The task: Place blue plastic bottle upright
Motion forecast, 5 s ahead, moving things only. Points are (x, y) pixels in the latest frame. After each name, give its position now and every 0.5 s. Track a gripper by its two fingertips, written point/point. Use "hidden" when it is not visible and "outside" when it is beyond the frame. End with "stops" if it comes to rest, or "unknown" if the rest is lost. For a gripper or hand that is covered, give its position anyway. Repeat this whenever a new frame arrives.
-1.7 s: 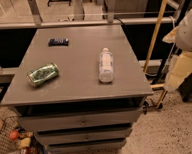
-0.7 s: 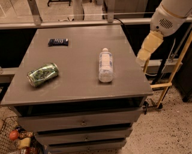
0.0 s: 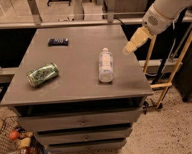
clear plastic bottle with blue and white label: (106, 66) (106, 66) (106, 66) (106, 66) (106, 66) (106, 66) (106, 66) (109, 65) (112, 62) (115, 59) (117, 56)
robot gripper with yellow fingers: (125, 53)/(151, 37) (112, 55)/(144, 39) (103, 55)/(138, 42) (94, 54)/(131, 44) (87, 55)/(124, 45) (88, 59)/(123, 50) (93, 63)/(123, 56) (99, 64)/(117, 60) (101, 61)/(117, 55) (102, 57)/(117, 50) (103, 54)/(117, 47)

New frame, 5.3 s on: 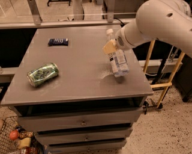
clear plastic bottle with blue and white label: (117, 54) (117, 53) (115, 48) (113, 47) (110, 45) stops
robot gripper with yellow fingers: (104, 51)/(117, 44) (104, 50)/(117, 43) (103, 45)/(116, 37) (102, 42)/(118, 34) (100, 40)/(117, 31) (98, 40)/(115, 31) (98, 41)/(115, 32) (99, 41)/(116, 32) (99, 41)/(116, 32) (96, 45)/(118, 33) (92, 49)/(121, 33)

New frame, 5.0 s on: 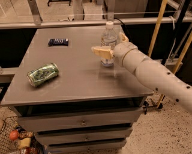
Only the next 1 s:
robot gripper with yellow fingers: (92, 49)/(121, 33) (94, 48)/(130, 26) (99, 43)/(137, 17)

